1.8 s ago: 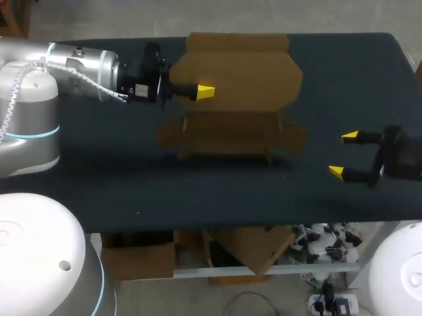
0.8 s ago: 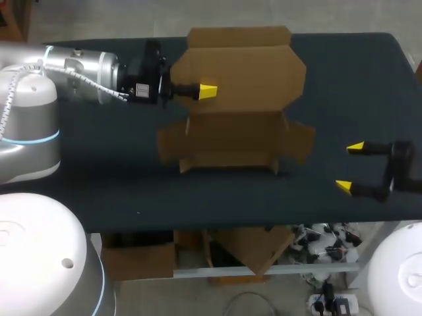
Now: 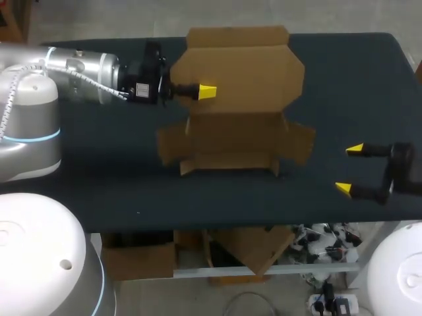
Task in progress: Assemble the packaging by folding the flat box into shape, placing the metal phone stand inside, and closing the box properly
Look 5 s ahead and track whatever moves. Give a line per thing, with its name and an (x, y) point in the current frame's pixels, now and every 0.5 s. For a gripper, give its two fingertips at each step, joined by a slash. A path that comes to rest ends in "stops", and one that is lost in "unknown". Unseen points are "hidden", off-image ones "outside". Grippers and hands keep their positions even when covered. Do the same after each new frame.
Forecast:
brown cardboard box: (236, 100) (236, 101) (236, 105) (234, 107) stops
left gripper: (216, 92)/(215, 94) (216, 92)/(214, 93) (216, 95)/(215, 97) (215, 99)/(214, 101) (214, 103)/(213, 105) stops
right gripper: (345, 150)/(335, 183) (345, 153)/(335, 186) (345, 155)/(336, 189) (345, 156)/(335, 190) (344, 157)/(334, 190) (342, 158)/(332, 192) (336, 162)/(327, 192) (323, 169)/(316, 190) (310, 176)/(305, 189) (298, 181)/(296, 188) (289, 184)/(288, 187)

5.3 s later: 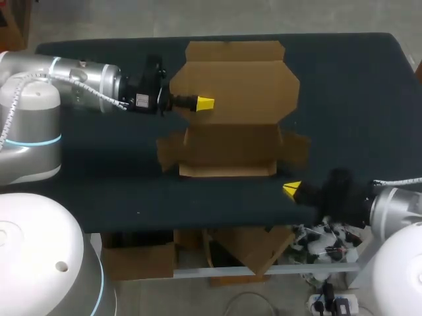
left gripper: (214, 104)/(212, 106) (214, 104)/(212, 106) (214, 104)/(212, 106) (214, 104)/(212, 106) (214, 104)/(212, 106) (214, 104)/(212, 106) (214, 104)/(212, 106) (214, 104)/(212, 106) (214, 104)/(212, 106) (214, 105)/(213, 107) (216, 113)/(215, 114)
right gripper: (284, 185)/(283, 187) (266, 181)/(265, 184) (249, 178)/(247, 180) (239, 174)/(237, 176) (233, 171)/(233, 173) (230, 169)/(229, 171) stops

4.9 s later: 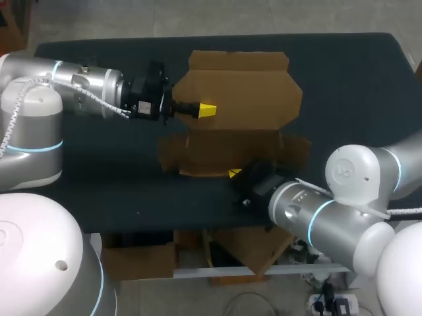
brown cardboard box: (235, 115) (235, 122) (234, 125) stops
left gripper: (216, 111)/(215, 112) (217, 122)/(216, 123) (215, 125)/(214, 126) (214, 126)/(212, 126) stops

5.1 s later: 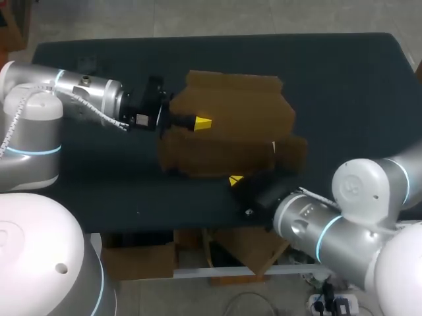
right gripper: (231, 176)/(229, 178) (244, 187)/(243, 189) (268, 200)/(266, 202) (293, 200)/(291, 203) (306, 183)/(301, 194) (319, 167)/(312, 184) (313, 154)/(306, 171) (302, 147)/(296, 161) (292, 151)/(289, 156) (286, 155)/(283, 158) (280, 158)/(277, 162)

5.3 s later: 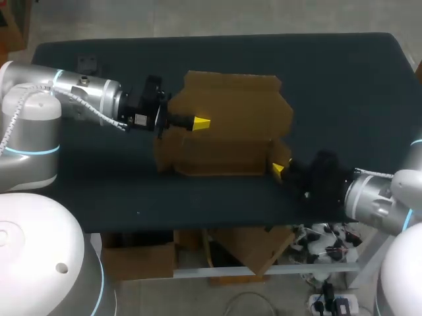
right gripper: (276, 161)/(273, 164) (273, 164)/(267, 169) (270, 167)/(260, 174) (265, 169)/(255, 178) (269, 172)/(258, 182) (276, 178)/(265, 189) (285, 181)/(276, 193) (296, 176)/(289, 190) (300, 166)/(294, 183) (289, 162)/(283, 178) (278, 158)/(272, 173)

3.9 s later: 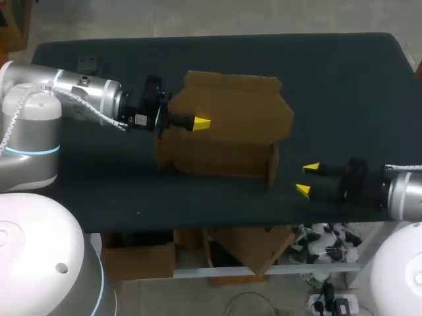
right gripper: (303, 167)/(296, 184) (291, 163)/(285, 179) (280, 158)/(275, 174) (269, 154)/(264, 169) (267, 153)/(259, 167) (267, 154)/(258, 166) (268, 155)/(257, 164) (268, 155)/(256, 164) (268, 155)/(254, 163) (268, 154)/(253, 161) (268, 152)/(254, 158)

